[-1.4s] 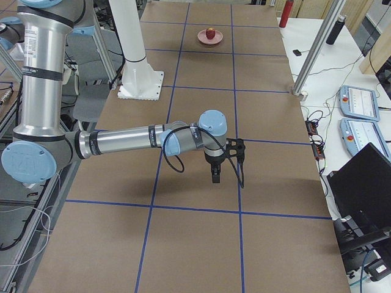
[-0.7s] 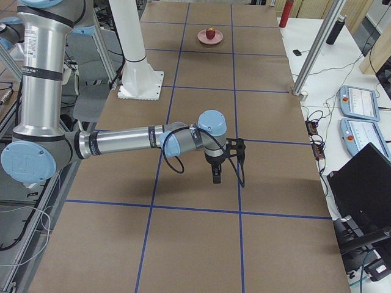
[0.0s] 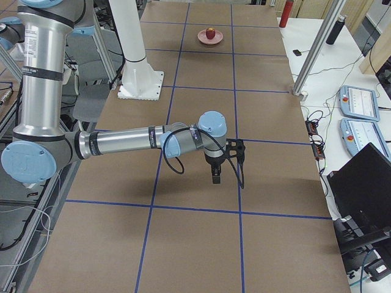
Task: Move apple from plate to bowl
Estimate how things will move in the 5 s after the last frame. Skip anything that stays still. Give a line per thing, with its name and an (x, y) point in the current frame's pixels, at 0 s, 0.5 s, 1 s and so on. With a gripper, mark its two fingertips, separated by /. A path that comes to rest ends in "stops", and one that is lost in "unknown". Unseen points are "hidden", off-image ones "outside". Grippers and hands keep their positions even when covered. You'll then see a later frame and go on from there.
pink bowl: hidden hidden hidden (193, 140) (193, 140) (194, 140) (195, 135) (196, 128) (210, 113) (226, 96) (241, 80)
robot's right gripper: (216, 161)/(217, 180) (211, 153)/(212, 172) (208, 137)/(207, 153) (203, 136)/(203, 151) (198, 136)/(199, 151) (195, 138)/(195, 152) (193, 144)/(193, 146) (197, 131)/(197, 132) (225, 103)/(225, 103) (242, 90)/(242, 91) (239, 86)/(239, 87)

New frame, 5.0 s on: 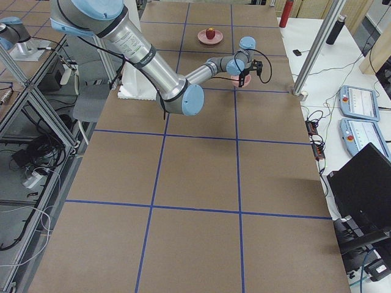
robot's left gripper: outside outside outside (215, 10)/(214, 15) (213, 16)/(213, 22) (213, 17)/(213, 23) (213, 17)/(213, 23) (212, 19)/(212, 26) (212, 26)/(211, 32) stops
robot's right gripper: (239, 86)/(239, 87) (238, 86)/(238, 90) (241, 82)/(240, 92) (236, 105)/(234, 120) (212, 138)/(212, 154) (203, 143)/(203, 160) (200, 139)/(199, 156) (198, 137)/(197, 154) stops

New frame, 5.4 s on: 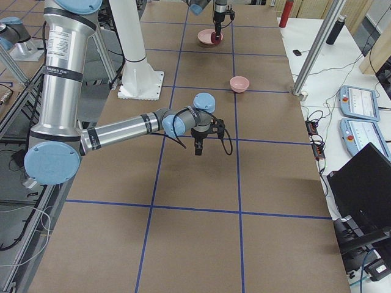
red apple: (216, 38) (224, 58) (231, 71) (237, 77) (239, 80) (240, 83) stops
robot's left gripper: (215, 32)/(216, 37) (222, 49)/(223, 55) (233, 70)/(236, 77) (238, 72)/(240, 79) (240, 74)/(242, 81) (239, 74)/(242, 82) (239, 70)/(241, 78) (227, 44)/(228, 50) (223, 9)/(220, 16) outside/(220, 3) outside/(221, 2)
robot's right gripper: (196, 138)/(197, 154) (195, 138)/(196, 153) (195, 139)/(196, 154) (195, 139)/(196, 154) (195, 139)/(196, 154) (195, 138)/(196, 153) (195, 138)/(196, 153) (196, 138)/(198, 153) (199, 140)/(200, 156) (200, 147)/(200, 164) (198, 156)/(200, 174)

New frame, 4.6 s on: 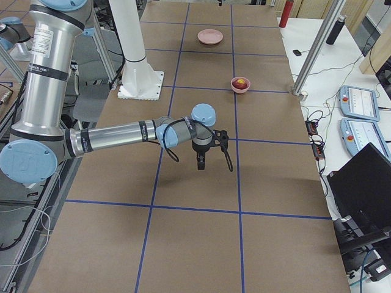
robot's right gripper: (200, 149)/(200, 166) (198, 156)/(200, 175) (201, 158)/(202, 177) (202, 158)/(202, 177) (203, 157)/(203, 176) (203, 155)/(204, 173) (203, 154)/(204, 173) (204, 157)/(204, 176) (206, 162)/(207, 181) stops

